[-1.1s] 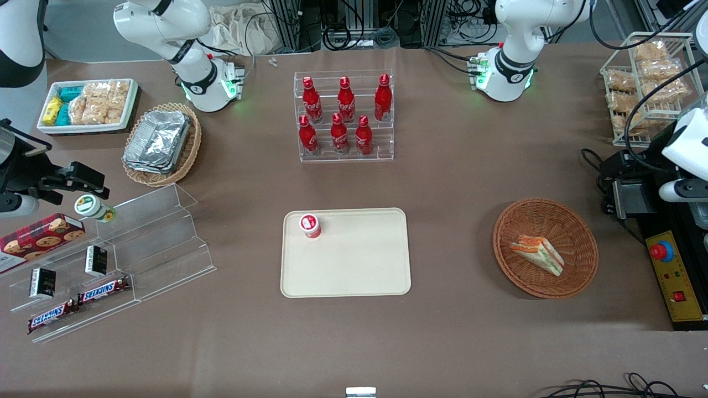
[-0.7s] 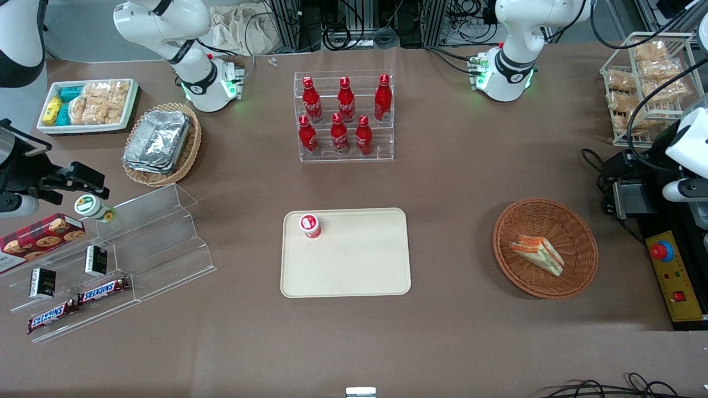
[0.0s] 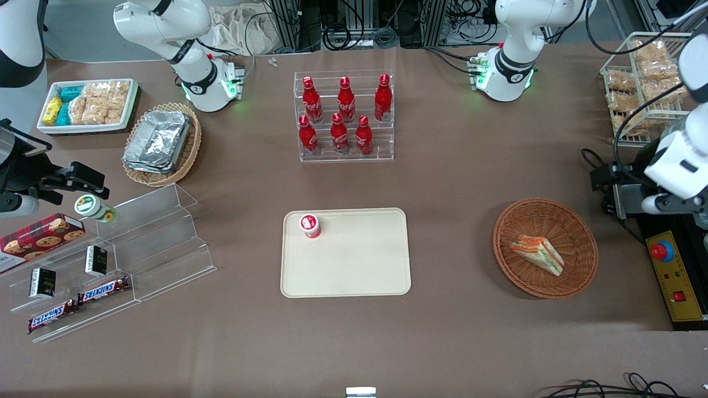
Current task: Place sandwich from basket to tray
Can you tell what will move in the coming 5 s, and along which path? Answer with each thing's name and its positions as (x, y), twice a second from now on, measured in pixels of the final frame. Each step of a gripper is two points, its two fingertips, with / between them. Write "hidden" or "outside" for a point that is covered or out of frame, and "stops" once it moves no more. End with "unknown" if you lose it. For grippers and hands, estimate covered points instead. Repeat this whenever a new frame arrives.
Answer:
wrapped triangular sandwich: (539, 254) (539, 254) (539, 254) (539, 254) (539, 254) (539, 254) (542, 250) (563, 220) (538, 198) (481, 193) (434, 217)
gripper: (593, 189)/(637, 187) (575, 214)/(613, 210) (562, 239)/(591, 224) (554, 263)/(572, 239) (540, 265)/(554, 240) (538, 264)/(549, 242) (546, 256)/(550, 248) (574, 227)/(578, 219) (541, 201)/(546, 197) (477, 192)/(484, 190) (420, 218)/(426, 218)

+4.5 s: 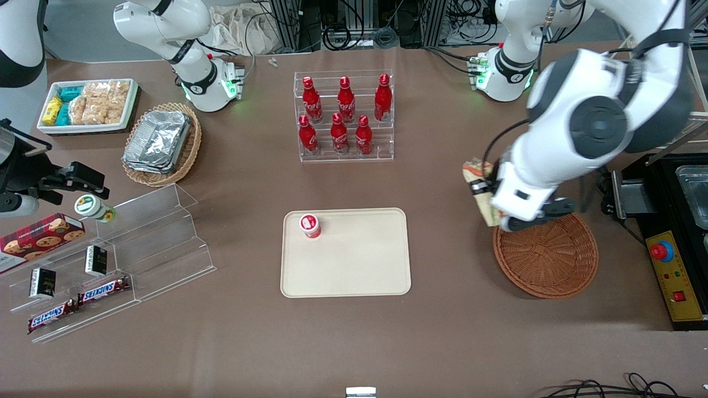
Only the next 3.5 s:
wrapped triangular sandwich: (485, 191) (437, 215) (389, 239) (388, 244) stops
gripper: (482, 192)/(488, 190) (424, 215)/(430, 215) (381, 232)/(386, 232) (385, 238)/(390, 239) (380, 238)/(396, 239) (380, 237)/(411, 238) (447, 221)/(487, 223) (553, 204)/(601, 206)

